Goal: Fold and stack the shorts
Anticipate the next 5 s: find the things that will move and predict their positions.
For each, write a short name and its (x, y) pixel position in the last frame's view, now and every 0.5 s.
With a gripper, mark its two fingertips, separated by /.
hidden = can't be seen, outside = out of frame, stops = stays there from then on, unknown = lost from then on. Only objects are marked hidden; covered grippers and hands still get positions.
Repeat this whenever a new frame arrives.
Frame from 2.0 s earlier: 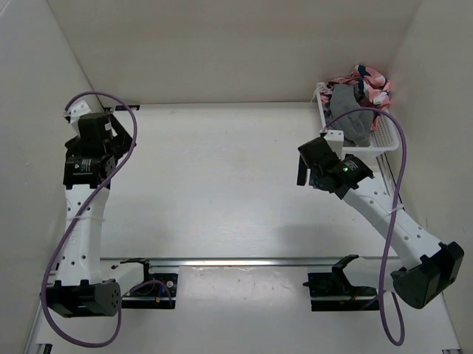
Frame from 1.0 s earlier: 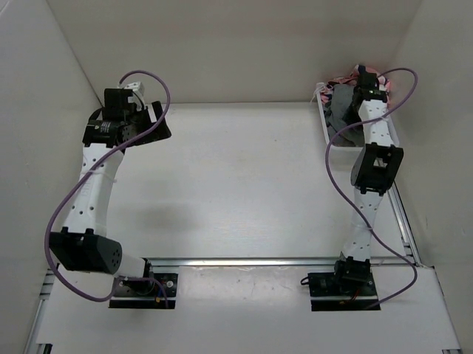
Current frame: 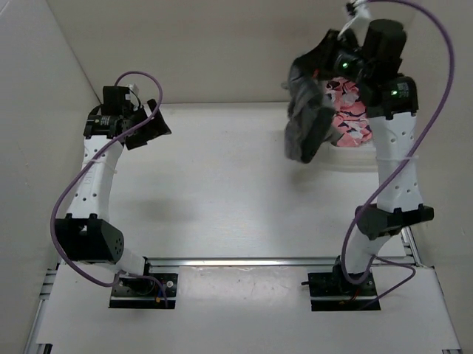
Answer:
gray shorts: (307, 114) (259, 191) (258, 192) (260, 188) (220, 162) (212, 187) (209, 194) (210, 194) (221, 189) (225, 188) (226, 187)
robot's left gripper: (147, 141)/(169, 131) (155, 135)/(178, 126) (199, 179)/(219, 173) (220, 168)/(220, 168) (184, 114)/(184, 114) (163, 145)/(183, 136) (180, 213)/(194, 206) (198, 231)/(200, 230) (178, 192)/(178, 192) (162, 168)/(181, 157) (181, 206)/(200, 196)
robot's right gripper: (297, 60)/(297, 60) (297, 126)/(318, 134) (241, 205)/(265, 199) (235, 221)/(236, 221) (280, 178)/(281, 178) (271, 182)/(297, 178) (243, 221)/(266, 213) (240, 234)/(245, 231) (282, 196)/(283, 196) (296, 185)/(321, 189) (275, 197)/(295, 209)

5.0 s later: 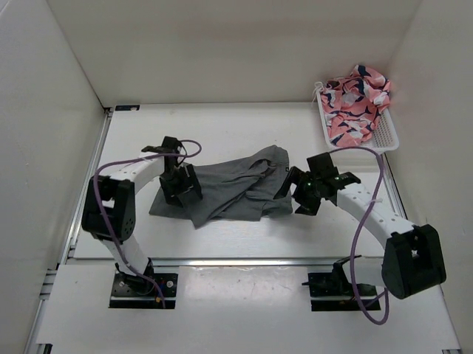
gray shorts: (226, 187) (227, 177) (227, 160) (226, 148) (221, 156) (223, 180) (224, 187) (225, 184) (220, 175) (220, 176) (225, 171)
robot's left gripper: (183, 205)/(200, 197) (194, 192)/(194, 192) (161, 121)/(161, 121) (123, 96)/(123, 96) (138, 88)/(153, 76) (173, 171)/(188, 164) (185, 256)/(205, 243) (200, 234)/(200, 234) (171, 194)/(171, 194) (160, 199)/(160, 199) (137, 143)/(137, 143)
robot's right gripper: (275, 198)/(295, 211) (280, 206)/(285, 212) (282, 143)/(282, 143) (296, 118)/(296, 118) (285, 126)/(302, 132) (289, 169)/(310, 177) (289, 187)/(307, 202) (287, 186)/(300, 197) (287, 183)/(287, 183) (300, 185)/(300, 185) (317, 150)/(317, 150)

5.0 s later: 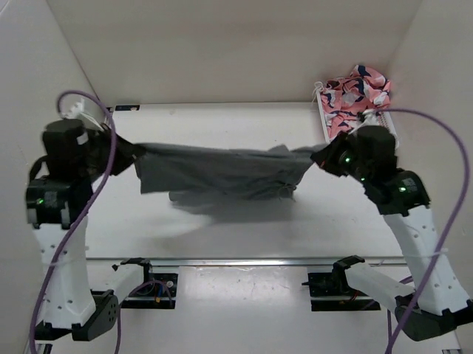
gray shorts: (225, 171) (225, 175) (224, 191) (228, 181) (225, 184) (224, 200) (223, 203) (225, 200) (228, 177) (235, 176) (237, 198)
robot's left gripper: (141, 148)/(141, 148) (89, 137)/(89, 137) (137, 115)/(137, 115) (162, 124)/(162, 124) (158, 147)/(158, 147) (159, 228)/(173, 214) (162, 241)/(179, 222) (175, 232)/(175, 232) (171, 191)/(171, 191) (162, 155)/(162, 154) (159, 203)/(174, 189)
robot's right gripper: (315, 156)/(315, 156) (349, 139)/(349, 139) (311, 148)/(311, 148) (284, 142)/(284, 142) (289, 167)/(289, 167) (286, 204)/(305, 206) (285, 202)/(308, 211) (279, 201)/(293, 211) (286, 187)/(286, 187) (298, 158)/(298, 158) (298, 194)/(322, 202)

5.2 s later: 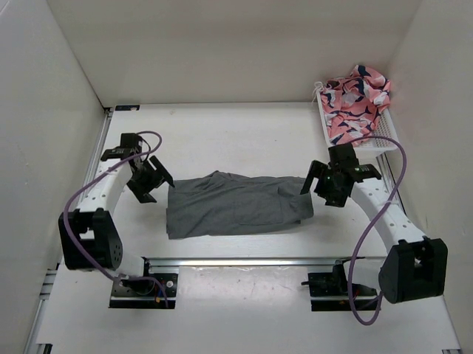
gray shorts: (236, 206) (236, 206) (234, 198) (232, 198) (232, 198) (232, 198) (239, 196) (233, 191) (217, 197) stops
robot's left gripper: (156, 200)/(173, 186) (175, 199)/(175, 199) (168, 174)/(168, 174) (159, 176)/(175, 165) (158, 176)/(174, 165) (157, 177)/(173, 166) (159, 193)/(175, 182) (175, 197)/(175, 197) (180, 198)/(180, 198) (168, 201)/(181, 191) (169, 168)/(183, 161)
robot's right gripper: (302, 193)/(325, 203) (302, 204)/(310, 209) (302, 185)/(302, 185) (288, 212)/(311, 220) (289, 217)/(304, 231) (288, 216)/(296, 229) (300, 211)/(301, 212) (287, 172)/(289, 172) (222, 183)/(223, 182) (187, 198)/(208, 183) (242, 168)/(261, 166)

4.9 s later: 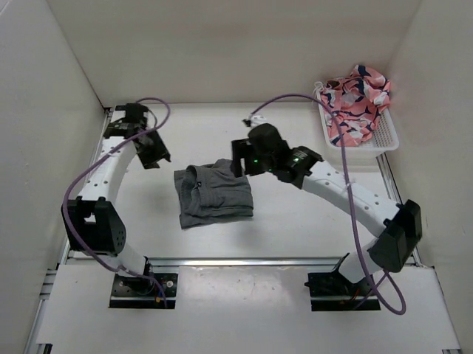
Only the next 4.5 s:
gray shorts: (215, 194) (215, 194) (204, 196) (193, 198) (211, 191) (229, 184) (220, 185) (212, 185) stops
robot's left gripper: (160, 167)/(170, 160) (200, 187)/(200, 187) (183, 183)/(183, 183) (172, 203)/(172, 203) (175, 200)/(175, 200) (208, 179)/(208, 179) (182, 192)/(196, 187) (183, 167)/(183, 167) (186, 171)/(187, 171) (158, 150)/(172, 146)
robot's right gripper: (230, 168)/(249, 164) (266, 174)/(287, 176) (266, 174)/(290, 176) (224, 192)/(243, 193) (222, 195)/(222, 195) (249, 182)/(271, 186) (258, 186)/(276, 188) (231, 186)/(231, 186) (225, 189)/(244, 187) (292, 158)/(320, 163)

